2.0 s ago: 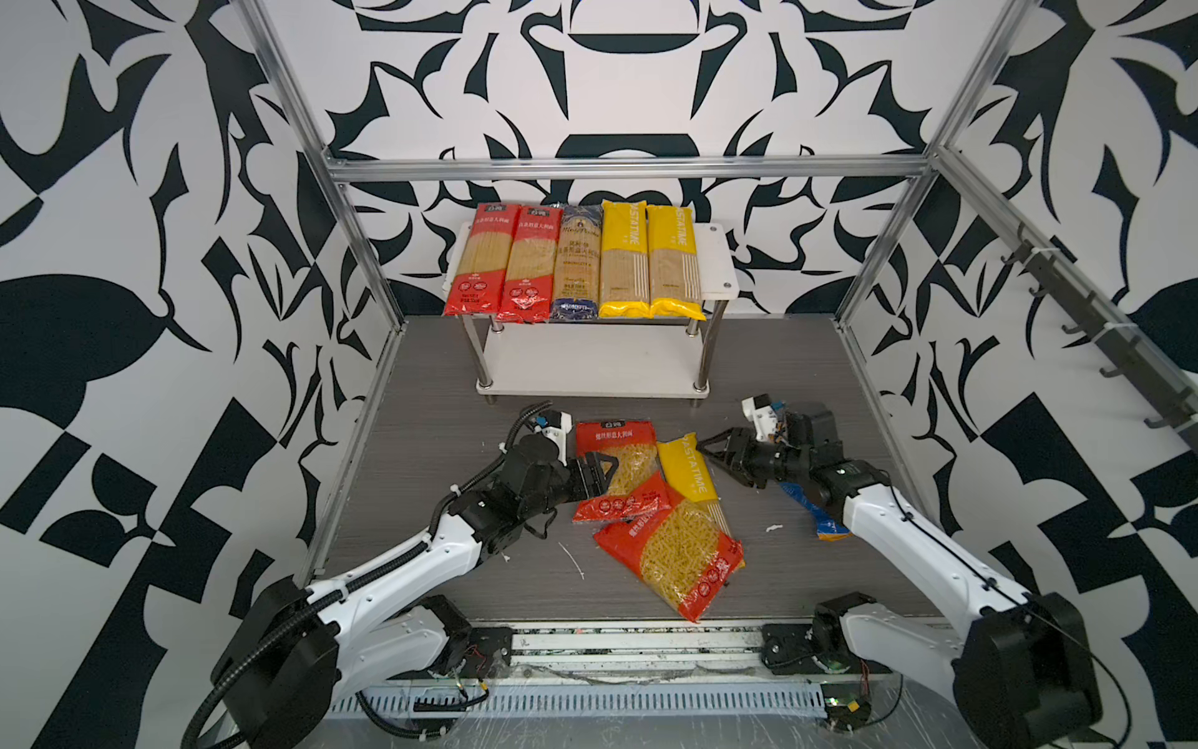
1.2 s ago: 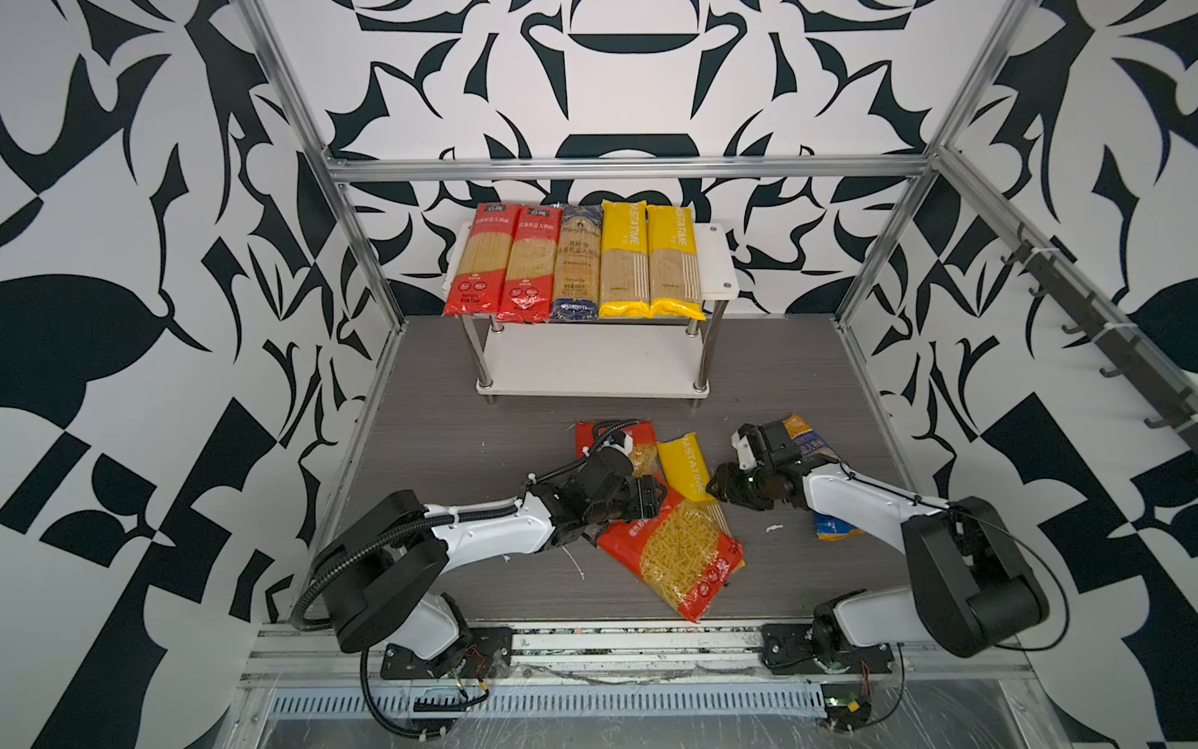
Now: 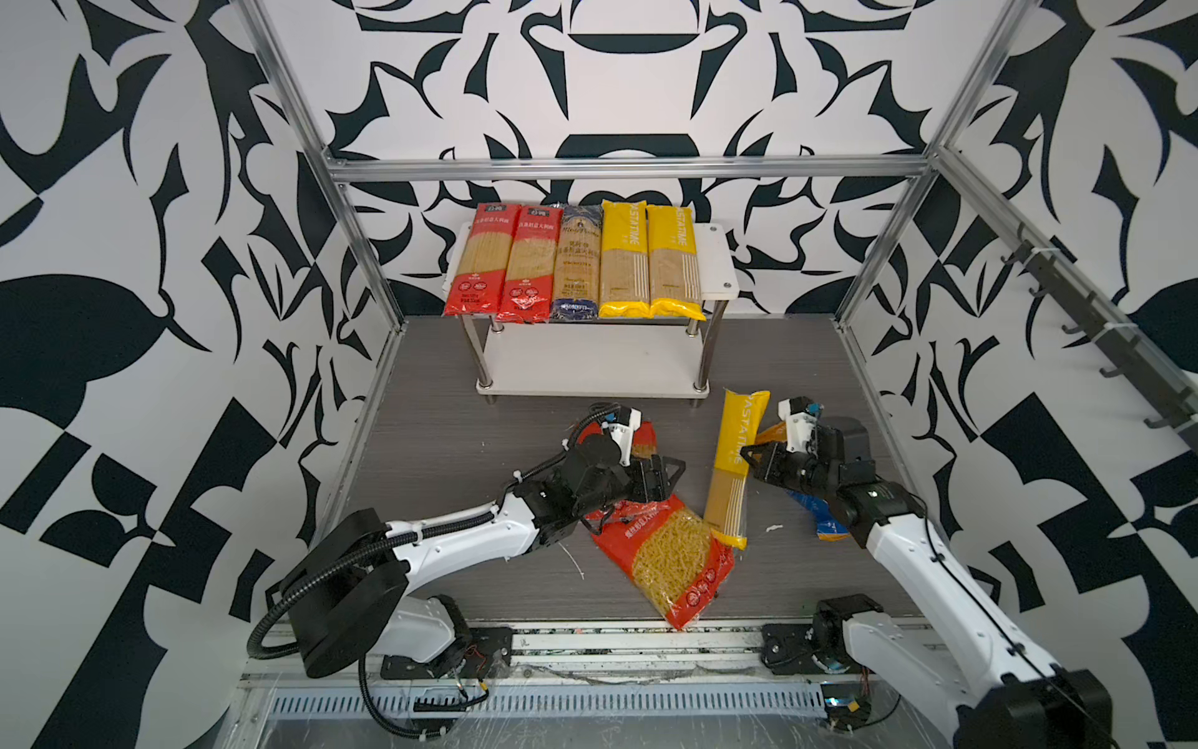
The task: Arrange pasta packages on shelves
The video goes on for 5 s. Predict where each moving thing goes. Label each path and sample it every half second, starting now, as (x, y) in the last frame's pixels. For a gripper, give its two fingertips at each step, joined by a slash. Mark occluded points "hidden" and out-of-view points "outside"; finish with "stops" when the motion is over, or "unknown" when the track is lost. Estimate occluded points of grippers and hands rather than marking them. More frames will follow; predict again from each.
yellow spaghetti pack: (734, 468) (726, 433) (709, 404) (704, 397) (696, 386) (696, 347) (692, 322) (694, 322) (714, 276) (723, 254) (722, 254)
robot's left gripper: (652, 462)/(684, 465) (663, 444)/(696, 457) (686, 433)/(708, 448) (695, 438)/(701, 442) (692, 425)/(698, 427) (691, 384)/(696, 385) (700, 368)/(706, 367) (697, 363)/(712, 362) (652, 356)/(672, 364) (624, 416)/(647, 418) (624, 415)/(647, 416)
robot's right gripper: (742, 451)/(742, 451) (739, 421)/(740, 421) (728, 393)/(728, 393) (729, 386)/(729, 384) (733, 395)/(737, 391) (730, 400)/(732, 399) (716, 391)/(714, 392) (709, 384)/(708, 384) (731, 327)/(731, 330) (736, 286)/(737, 290) (723, 283)/(724, 288)

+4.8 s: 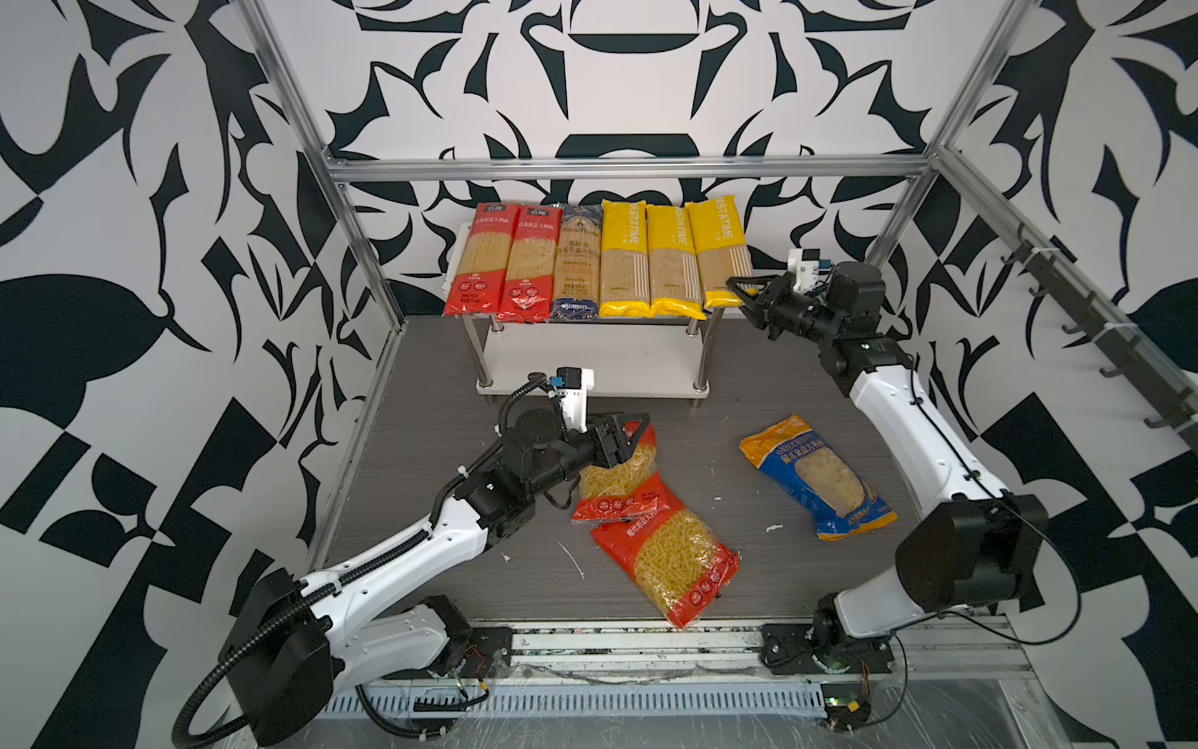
robot's left gripper: (624, 414)/(647, 415) (623, 414)/(646, 415) (620, 411)/(644, 412) (618, 413)/(642, 414) (618, 413)/(642, 414) (618, 413)/(642, 415) (618, 413)/(642, 415) (610, 426)/(635, 427) (590, 448)/(617, 446) (548, 482)/(583, 470) (552, 482)/(582, 467)
robot's right gripper: (727, 284)/(727, 289) (718, 282)/(719, 289) (716, 285)/(718, 301) (724, 303)/(727, 319) (725, 302)/(726, 307) (722, 296)/(723, 301) (719, 292)/(722, 308) (722, 320)/(728, 340) (700, 415)/(711, 424) (660, 475)/(679, 482) (644, 470)/(665, 477)

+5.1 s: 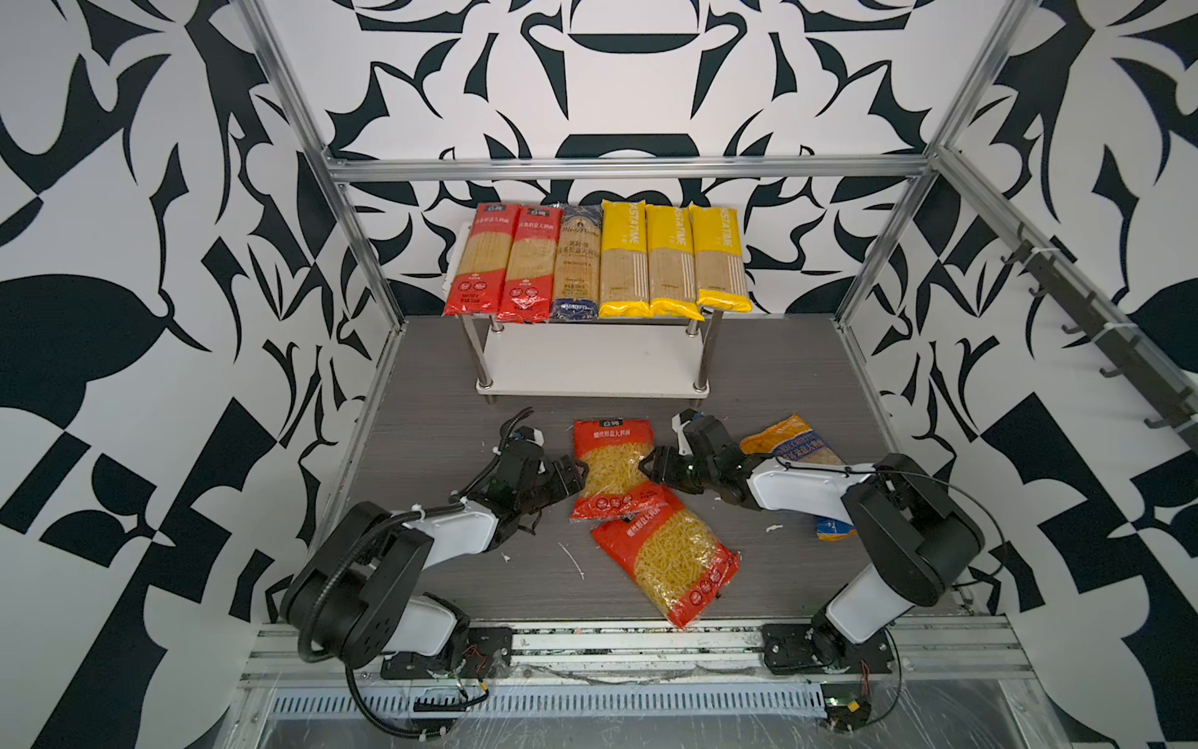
red macaroni bag: (616, 468) (614, 468) (606, 470) (592, 439) (575, 404) (569, 382) (547, 363) (533, 356) stops
robot's left gripper: (559, 481)/(587, 467) (583, 473)/(597, 464) (578, 469)/(585, 465) (563, 437)/(570, 434) (542, 391)/(551, 387) (523, 390)/(542, 378) (479, 414)/(505, 399) (478, 427)/(504, 412) (488, 440)/(512, 424) (560, 503)/(591, 498) (606, 553)/(637, 555)
robot's right gripper: (640, 465)/(660, 472) (632, 463)/(638, 465) (626, 459)/(627, 460) (617, 430)/(618, 431) (595, 386)/(596, 387) (594, 368)/(595, 368) (567, 350)/(567, 350) (552, 347)/(554, 348) (568, 362)/(581, 371) (629, 440)/(646, 443) (684, 502)/(708, 502)

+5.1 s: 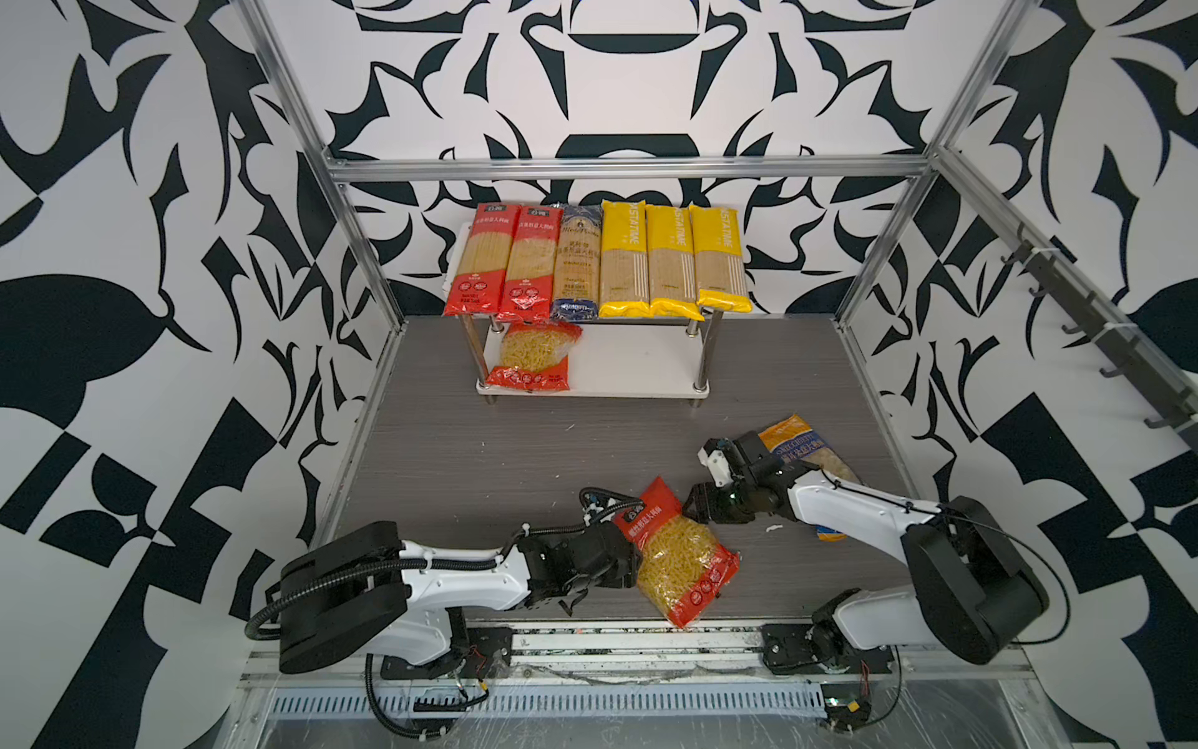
red macaroni bag: (674, 552) (662, 537) (634, 503) (631, 500) stops
robot's left gripper: (611, 555)/(642, 557) (604, 526)/(630, 522) (582, 467)/(608, 459) (566, 506)/(595, 497) (582, 514)/(607, 507) (597, 510)/(609, 506) (599, 507)/(607, 505) (600, 482)/(607, 481) (589, 497)/(602, 494) (588, 514)/(607, 508) (609, 506)/(618, 503)
robot's right gripper: (682, 511)/(704, 512) (672, 503)/(678, 504) (658, 473)/(666, 479) (667, 486)/(684, 494) (658, 495)/(675, 500) (657, 495)/(661, 496) (659, 490)/(659, 490) (658, 476)/(658, 476) (659, 484)/(661, 485) (659, 492)/(679, 498) (652, 487)/(654, 488)

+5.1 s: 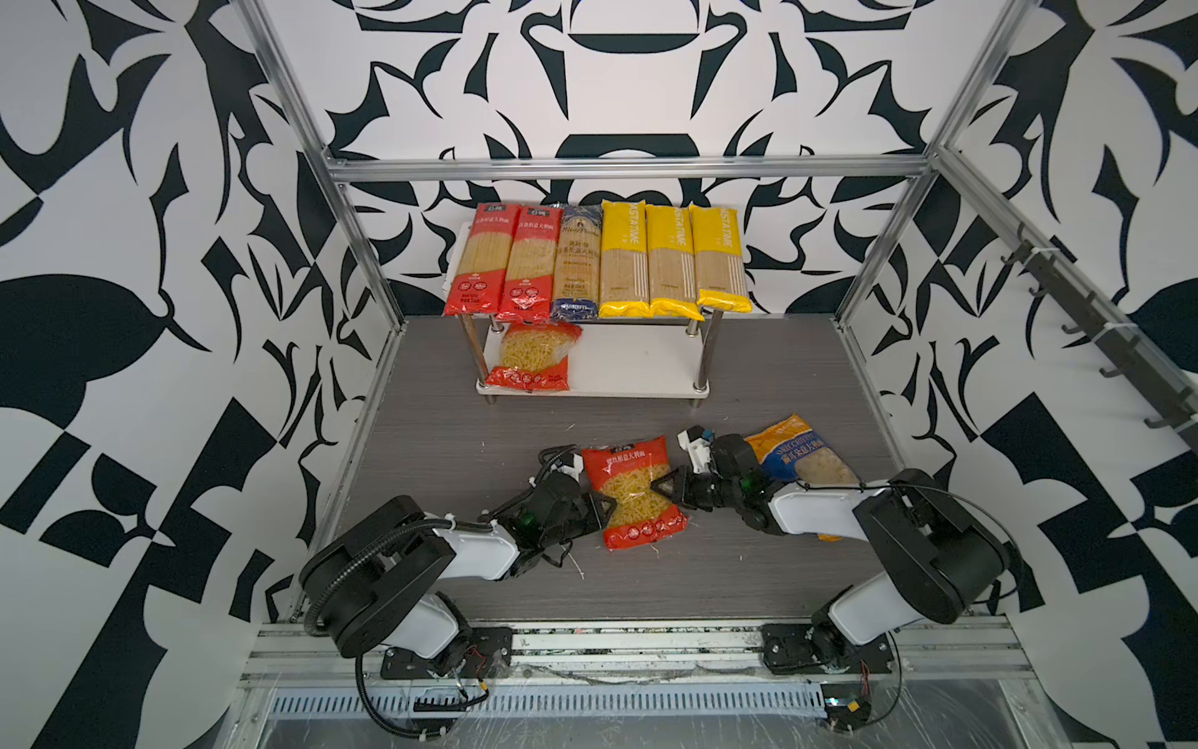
red macaroni bag: (633, 492) (625, 479) (606, 414) (601, 378) (597, 367) stops
robot's left gripper: (609, 505)/(616, 502) (601, 484)/(605, 484) (585, 420)/(588, 420) (579, 378)/(581, 378) (573, 355)/(575, 355) (557, 356)/(575, 355) (546, 363)/(571, 360) (545, 392)/(572, 389) (549, 423)/(577, 421) (549, 437)/(576, 433) (550, 442)/(577, 438)
robot's right gripper: (652, 487)/(654, 488) (645, 471)/(647, 472) (625, 408)/(626, 408) (615, 374)/(617, 374) (611, 351)/(615, 353) (607, 353)/(622, 361) (620, 368)/(641, 376) (652, 433)/(676, 433) (714, 444)/(746, 434) (730, 453)/(752, 437) (744, 445)/(746, 443)

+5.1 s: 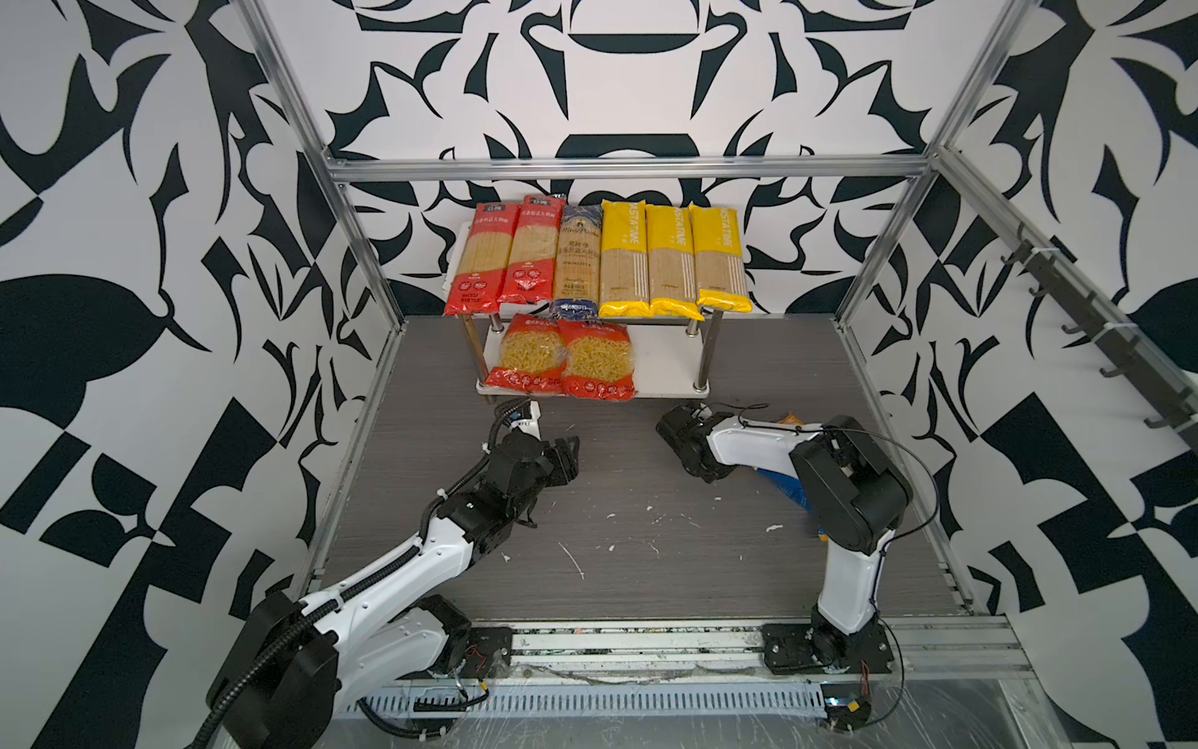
blue and orange pasta bag: (816, 477) (741, 479) (701, 481) (691, 483) (663, 488) (657, 490) (656, 488) (655, 490) (656, 493) (660, 488) (661, 485)
robot's left gripper: (549, 443)/(577, 439) (556, 462)/(583, 459) (593, 506)/(620, 503) (646, 518)/(674, 512) (628, 493)/(654, 484) (601, 499)/(629, 491) (617, 503)/(643, 500) (627, 505)/(636, 504) (630, 500)/(631, 501) (637, 496)/(637, 496) (643, 483)/(643, 483)
robot's right gripper: (742, 445)/(743, 445) (651, 465)/(651, 465) (670, 457)/(685, 458) (742, 458)/(761, 468) (694, 501)/(711, 510) (694, 491)/(712, 504) (681, 493)/(695, 504) (677, 495)/(682, 499) (681, 494)/(686, 496) (688, 488)/(688, 488) (689, 470)/(689, 470)

